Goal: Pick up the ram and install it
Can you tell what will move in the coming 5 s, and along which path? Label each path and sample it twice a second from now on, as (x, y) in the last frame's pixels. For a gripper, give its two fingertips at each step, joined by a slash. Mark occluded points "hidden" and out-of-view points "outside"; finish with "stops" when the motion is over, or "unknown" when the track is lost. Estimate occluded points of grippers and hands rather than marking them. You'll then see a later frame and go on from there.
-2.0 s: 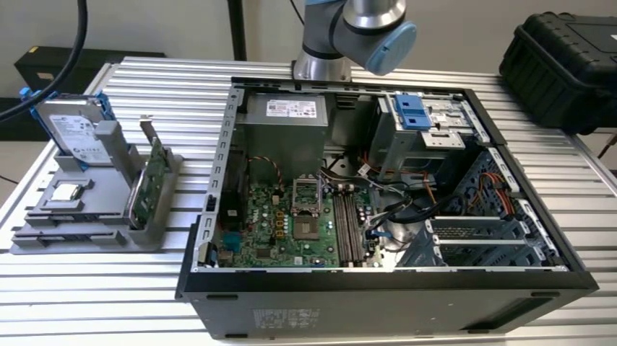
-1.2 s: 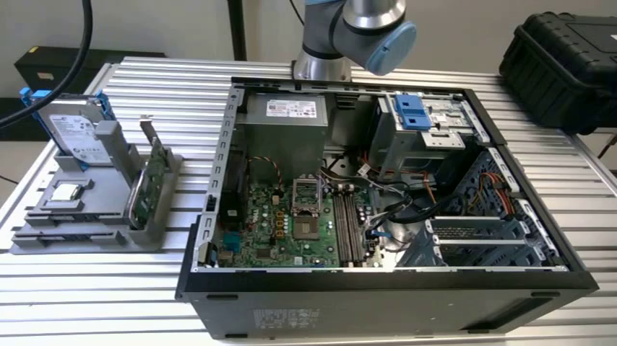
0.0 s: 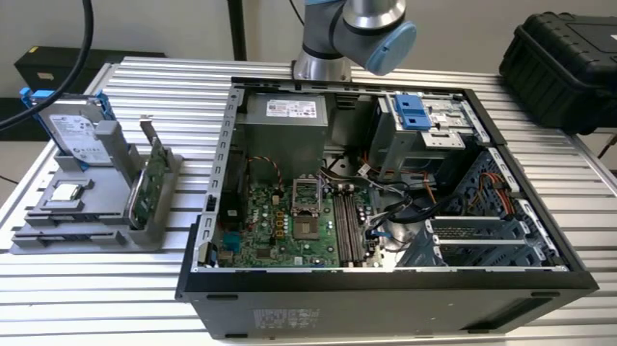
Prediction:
gripper: outside outside outside/(1, 117) outside/(2, 119) outside/(4, 121) outside/(5, 123) outside/(7, 125) outside/(8, 127) outside/(10, 129) outside/(12, 131) outside/(13, 133)

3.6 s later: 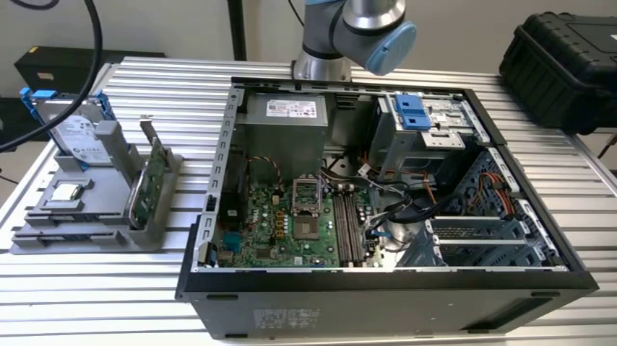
gripper: outside/(9, 127) outside/(10, 129) outside/(12, 131) outside/(13, 133) outside/(13, 135) outside/(15, 137) outside/(16, 139) outside/(17, 141) outside/(19, 142) stops

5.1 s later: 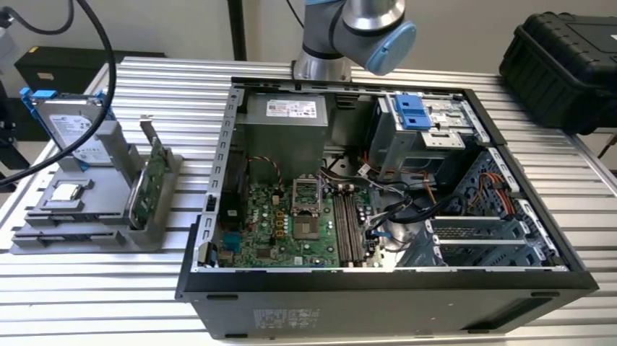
gripper: outside/(22, 146) outside/(23, 148) outside/(25, 149) outside/(26, 151) outside/(27, 152) outside/(28, 154) outside/(30, 155) outside/(31, 157) (1, 213)/(32, 158) stops

